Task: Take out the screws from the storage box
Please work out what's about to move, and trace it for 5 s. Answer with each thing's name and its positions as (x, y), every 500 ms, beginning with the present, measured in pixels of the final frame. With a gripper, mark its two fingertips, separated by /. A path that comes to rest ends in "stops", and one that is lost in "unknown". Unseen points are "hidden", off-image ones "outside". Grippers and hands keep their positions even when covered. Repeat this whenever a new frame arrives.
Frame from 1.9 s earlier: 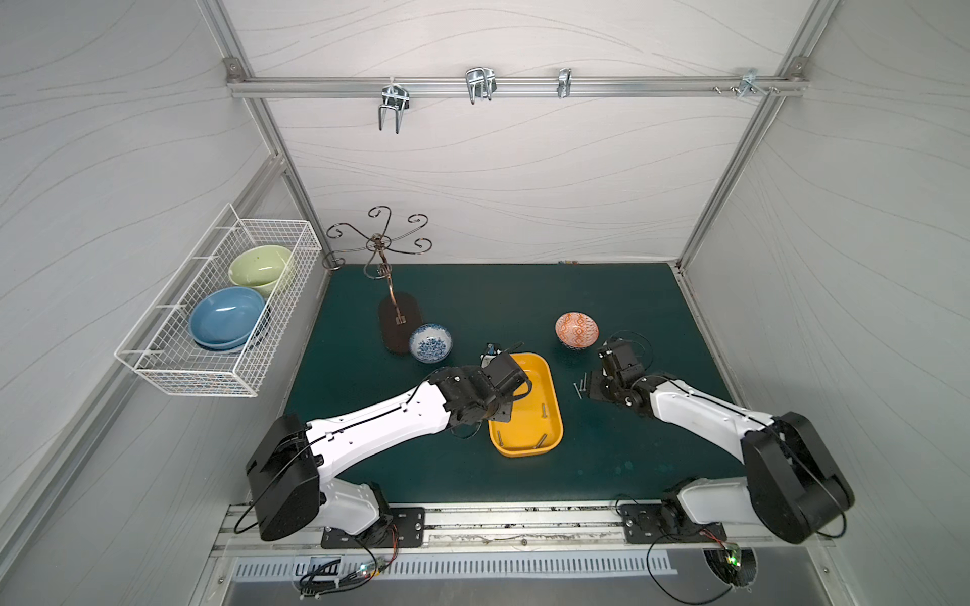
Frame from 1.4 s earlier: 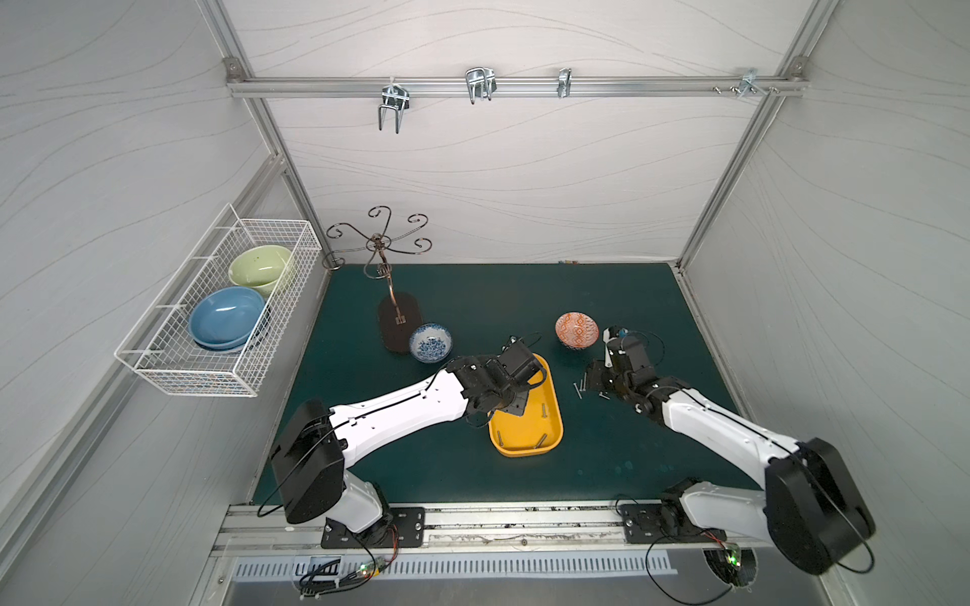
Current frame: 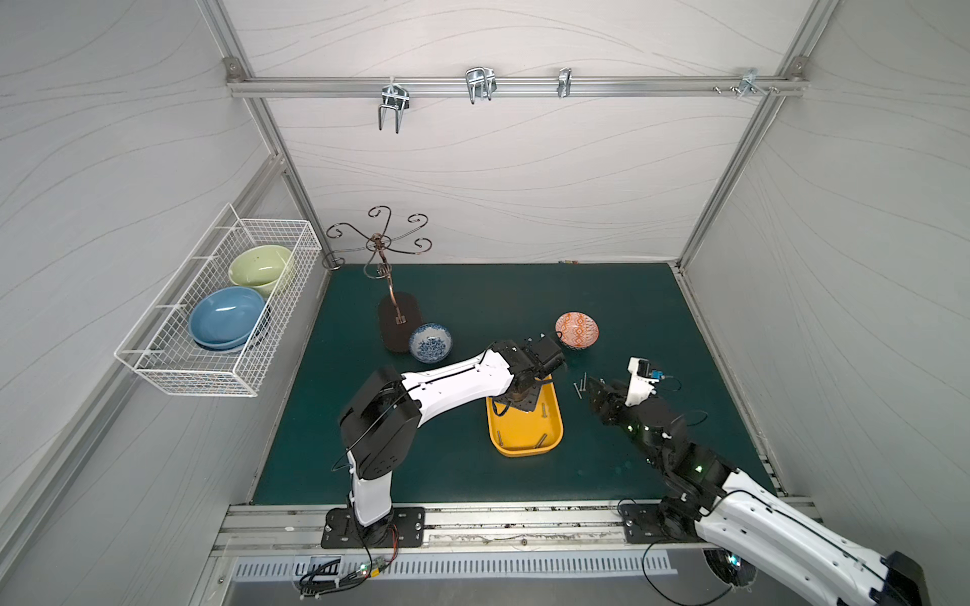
robot's left gripper: (508, 394)/(522, 399) (517, 409)/(533, 413) (535, 403)/(550, 405) (533, 402)/(548, 403) (529, 408)/(543, 410) (532, 409)/(548, 410) (538, 410)/(551, 412) (539, 412)/(542, 412) (538, 410)/(539, 411) (516, 369)/(517, 369) (456, 399)/(457, 399)
robot's right gripper: (589, 381)/(612, 382) (606, 359)/(637, 363) (620, 345)/(653, 347) (615, 345)/(649, 345) (613, 346)/(647, 346) (611, 349)/(645, 349) (611, 357)/(643, 357) (617, 370)/(650, 370) (616, 367)/(649, 368) (599, 382)/(628, 373) (572, 405)/(595, 389)

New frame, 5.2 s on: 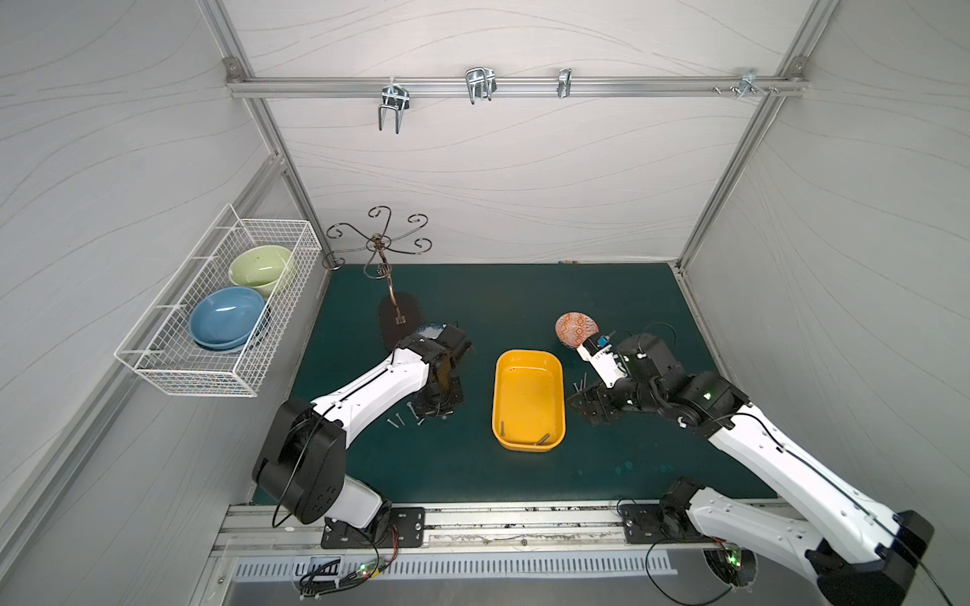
silver screw: (544, 438) (544, 438) (544, 438) (544, 438) (544, 438) (544, 438) (544, 438) (544, 438) (543, 437) (533, 430) (527, 426)
robot's left gripper: (444, 411)/(445, 411) (439, 421)/(440, 420) (436, 423)/(442, 421) (417, 401)/(448, 392) (381, 351)/(415, 340) (381, 339)/(419, 330) (384, 346)/(422, 339) (389, 354)/(427, 347) (389, 360)/(426, 353) (386, 369)/(423, 362) (400, 372)/(440, 373)
robot's right gripper: (569, 404)/(592, 386) (567, 409)/(594, 388) (570, 395)/(600, 377) (593, 365)/(628, 358) (589, 346)/(620, 332) (568, 328)/(590, 309) (524, 399)/(537, 386) (516, 416)/(528, 410) (511, 427)/(524, 420) (499, 427)/(515, 419) (509, 428)/(523, 422)

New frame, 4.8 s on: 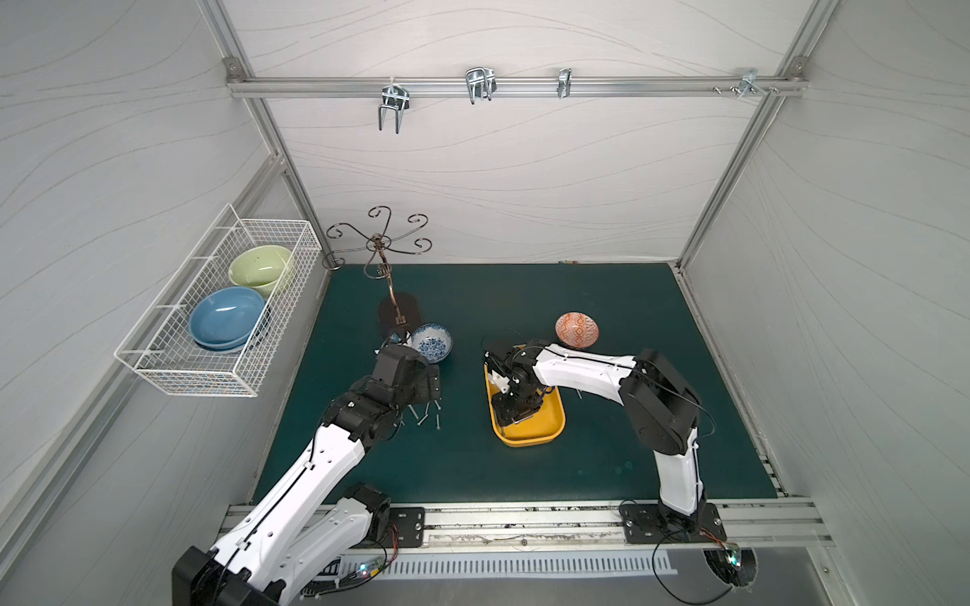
silver screw: (524, 423) (532, 429) (537, 432) (538, 432) (538, 432) (528, 425) (517, 411) (526, 384) (529, 382) (524, 376) (520, 378)
silver screw: (502, 429) (505, 429) (505, 429) (505, 429) (505, 429) (501, 431) (498, 433) (509, 422) (502, 395) (516, 381) (517, 381)
robot's left gripper: (396, 374)/(435, 372) (398, 372)/(439, 372) (397, 371)/(436, 369) (416, 370)/(451, 371) stops
robot's right gripper: (503, 427)/(519, 419) (517, 424)/(534, 416) (513, 413)/(531, 403) (564, 403)/(587, 399) (556, 416)/(574, 414) (556, 406)/(558, 406) (553, 419)/(555, 419) (557, 418)/(558, 418) (556, 416)/(558, 416) (555, 424)/(557, 424) (554, 415)/(567, 415)

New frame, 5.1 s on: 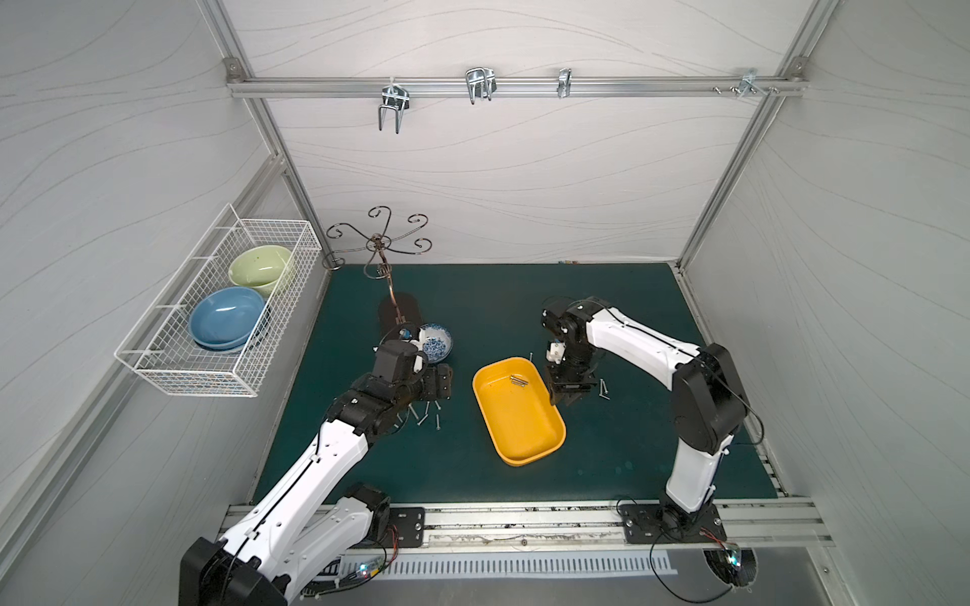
robot's right gripper: (552, 405)/(565, 404) (523, 388)/(530, 381) (509, 383)/(515, 377) (511, 386)/(517, 380) (514, 388)/(519, 382) (512, 393)/(521, 384) (514, 390)/(524, 380) (516, 386)/(527, 377) (517, 393)/(529, 384) stops

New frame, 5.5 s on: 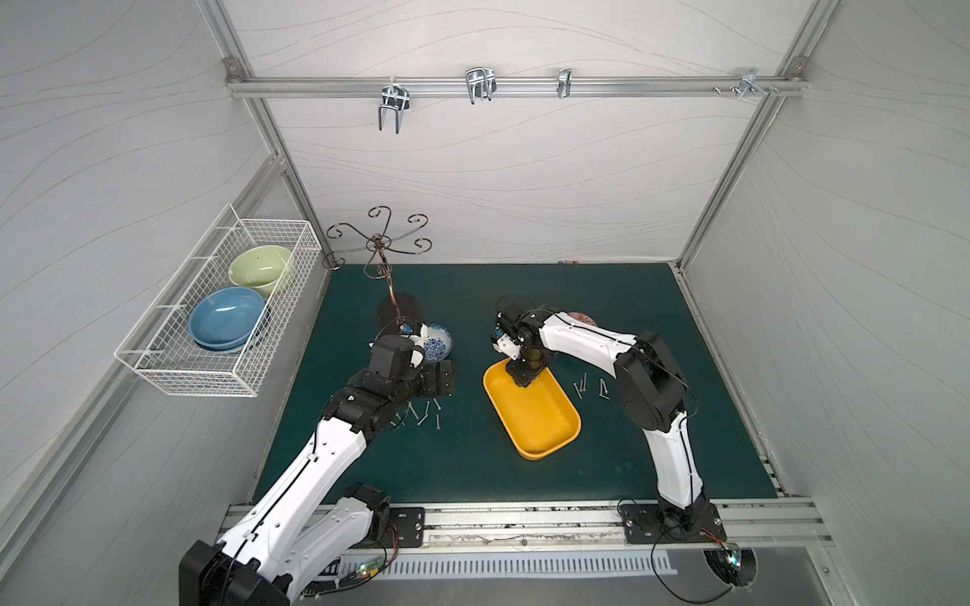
robot's left gripper: (419, 364)/(455, 367) (420, 365)/(456, 368) (420, 365)/(456, 368) (421, 365)/(457, 368) (431, 360)/(465, 369) (466, 353)/(493, 375) (499, 368)/(516, 399) (514, 379)/(518, 413) (526, 364)/(529, 394) stops
robot's right gripper: (518, 385)/(529, 374) (517, 389)/(527, 378) (524, 389)/(526, 388) (524, 390)/(525, 390) (536, 362)/(536, 362) (588, 367)/(588, 367) (588, 366)/(588, 366) (596, 367)/(597, 367) (605, 364)/(605, 364) stops

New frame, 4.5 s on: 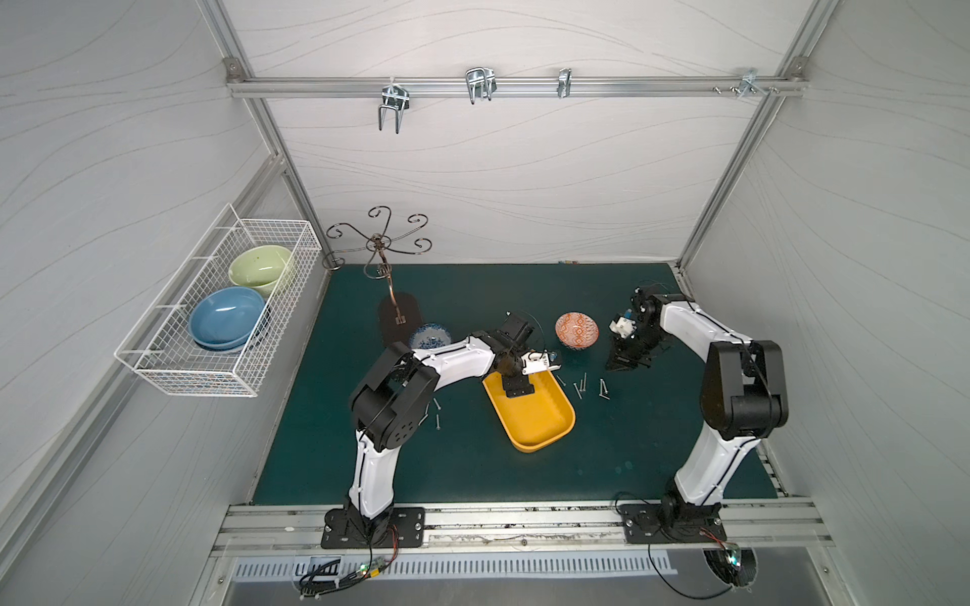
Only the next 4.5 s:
robot's left gripper: (528, 361)/(531, 390) (525, 369)/(529, 393) (525, 373)/(529, 394) (524, 354)/(527, 378) (522, 369)/(526, 391) (517, 332)/(531, 352) (448, 348)/(472, 357) (417, 354)/(449, 356) stops
robot's right gripper: (607, 368)/(608, 369) (611, 368)/(611, 368) (610, 367)/(610, 367) (612, 366)/(613, 367) (614, 366)/(614, 366) (581, 349)/(587, 349) (515, 355)/(522, 350) (513, 361)/(521, 354) stops

